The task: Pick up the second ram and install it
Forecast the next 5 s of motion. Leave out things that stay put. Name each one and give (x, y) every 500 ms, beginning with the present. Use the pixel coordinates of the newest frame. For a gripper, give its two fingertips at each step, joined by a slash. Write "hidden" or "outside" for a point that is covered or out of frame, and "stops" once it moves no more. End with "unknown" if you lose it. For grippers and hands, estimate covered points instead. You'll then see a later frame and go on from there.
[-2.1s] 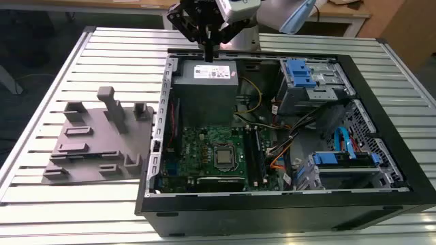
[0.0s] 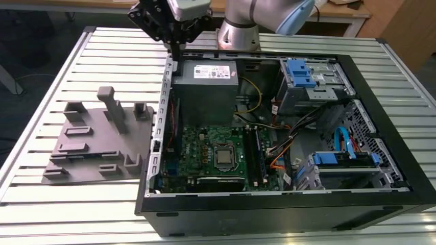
gripper: (178, 59)/(178, 59) (172, 59)/(171, 59) (164, 58)/(164, 58) (157, 58)/(157, 58) (150, 58)/(150, 58) (142, 58)/(142, 58) (135, 58)/(135, 58) (128, 58)/(128, 58) (120, 58)/(120, 58) (112, 58)/(111, 58) (104, 58)/(103, 58)

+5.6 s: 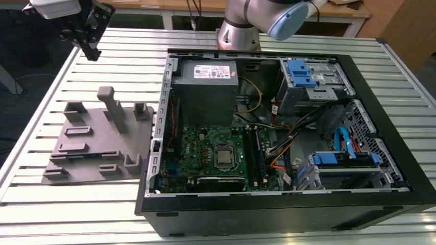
gripper: (95, 58)/(95, 58) (89, 58)/(88, 58) (82, 58)/(82, 58) (76, 60)/(76, 60) (70, 65)/(70, 65) (68, 72)/(68, 72) (69, 79)/(69, 79) (71, 84)/(70, 84) (73, 88)/(72, 88) (74, 92)/(74, 92) (76, 96)/(76, 96)

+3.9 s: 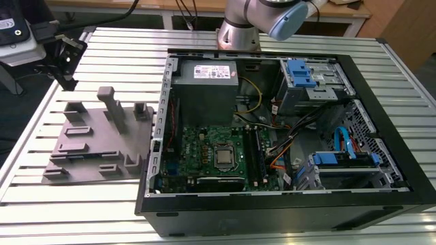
gripper: (72, 87)/(72, 87) (74, 92)/(74, 92) (76, 95)/(76, 95) (78, 99)/(78, 99) (80, 103)/(79, 103) (81, 106)/(81, 106) (83, 109)/(83, 109) (85, 113)/(85, 113) (86, 116)/(86, 116) (88, 119)/(88, 119) (90, 122)/(89, 122)

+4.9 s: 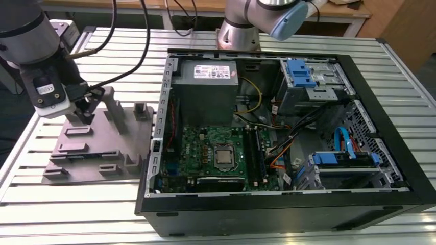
gripper: (89, 121)/(89, 121) (91, 124)/(90, 124) (92, 127)/(92, 127) (94, 130)/(93, 130) (94, 133)/(94, 133) (94, 138)/(94, 138) (91, 143)/(91, 143) (88, 147)/(88, 147) stops

